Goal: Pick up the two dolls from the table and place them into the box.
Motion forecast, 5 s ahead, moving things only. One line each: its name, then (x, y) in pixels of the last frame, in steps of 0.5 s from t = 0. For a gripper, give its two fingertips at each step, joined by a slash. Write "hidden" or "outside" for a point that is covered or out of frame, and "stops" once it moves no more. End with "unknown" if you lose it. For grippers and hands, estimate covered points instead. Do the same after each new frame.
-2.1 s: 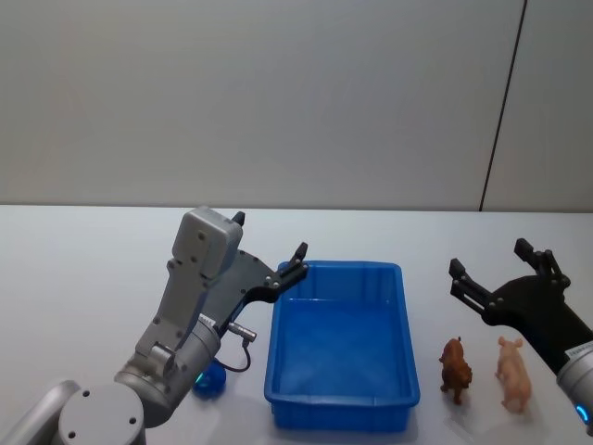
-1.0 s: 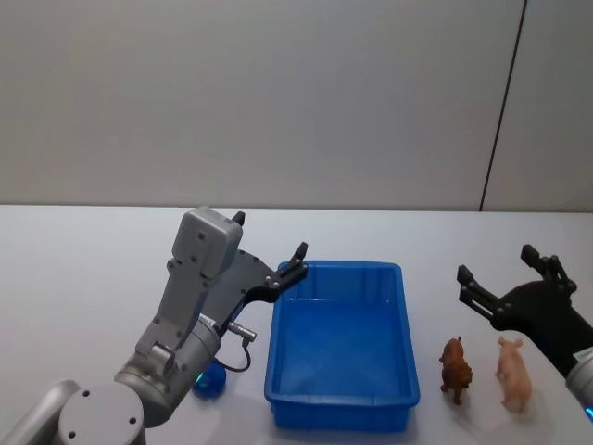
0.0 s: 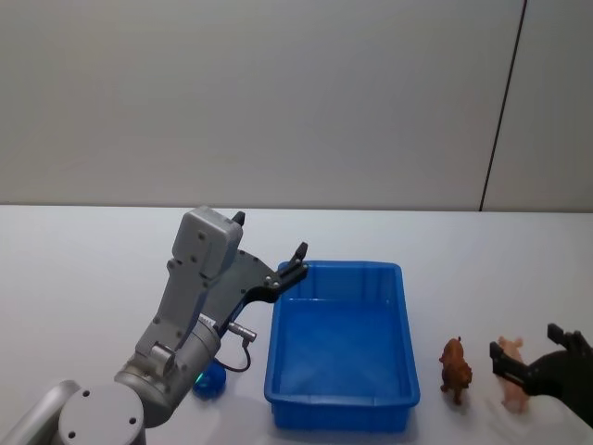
pink toy pig: (514, 374) (514, 374) (514, 374) (516, 368) (514, 336) (487, 285) (423, 281) (385, 323) (391, 374) (393, 384) (393, 384)
robot's right gripper: (491, 352)/(546, 333) (492, 376)/(546, 359) (487, 390)/(535, 376) (499, 389)/(524, 382) (503, 355)/(524, 350) (473, 302)/(494, 294) (407, 297)/(426, 287) (358, 331)/(388, 310) (362, 330)/(410, 300) (407, 334)/(457, 307) (432, 363)/(482, 336)

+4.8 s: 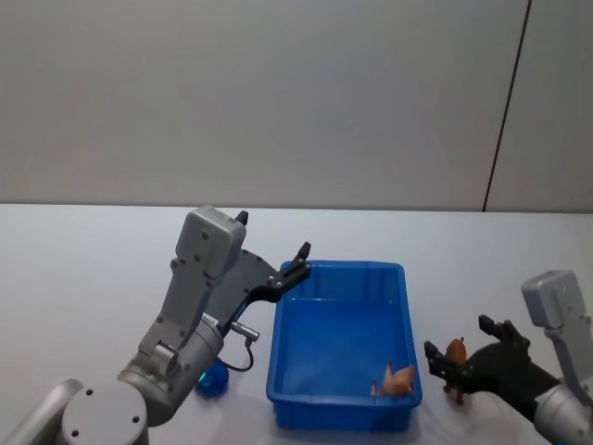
pink toy pig: (393, 384) (393, 384) (393, 384) (393, 384) (393, 384) (393, 384) (393, 384) (380, 387) stops
brown toy lion: (456, 369) (456, 369) (456, 369) (454, 364) (451, 324) (432, 274) (390, 269) (358, 342) (353, 340) stops
robot's left gripper: (240, 215)/(299, 244) (240, 215)/(299, 244) (240, 215)/(299, 244) (240, 215)/(299, 244) (240, 215)/(299, 244) (240, 215)/(299, 244) (240, 215)/(299, 244) (240, 215)/(299, 244) (240, 215)/(299, 244) (235, 220)/(294, 249) (203, 262)/(261, 291)
robot's right gripper: (425, 351)/(475, 325) (438, 378)/(487, 352) (441, 382)/(482, 361) (442, 371)/(462, 361) (441, 340)/(462, 330) (421, 274)/(442, 263) (378, 278)/(400, 264) (361, 293)/(402, 266) (396, 292)/(444, 262) (423, 296)/(470, 267) (431, 298)/(478, 269)

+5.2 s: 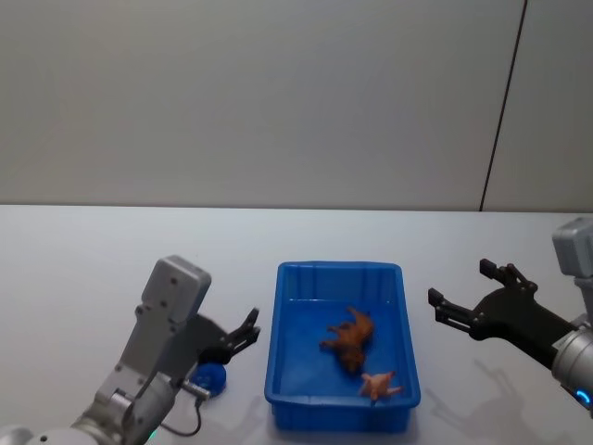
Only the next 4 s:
round blue toy: (208, 378) (208, 378) (208, 378) (213, 368) (220, 354) (226, 340) (267, 321) (308, 335) (302, 325)
robot's left gripper: (193, 282)/(250, 310) (180, 331)/(233, 360) (183, 359)/(231, 389) (193, 372)/(222, 391) (199, 374)/(218, 387) (205, 356)/(219, 365) (249, 299)/(259, 307) (321, 263)/(350, 290) (322, 241)/(368, 285)

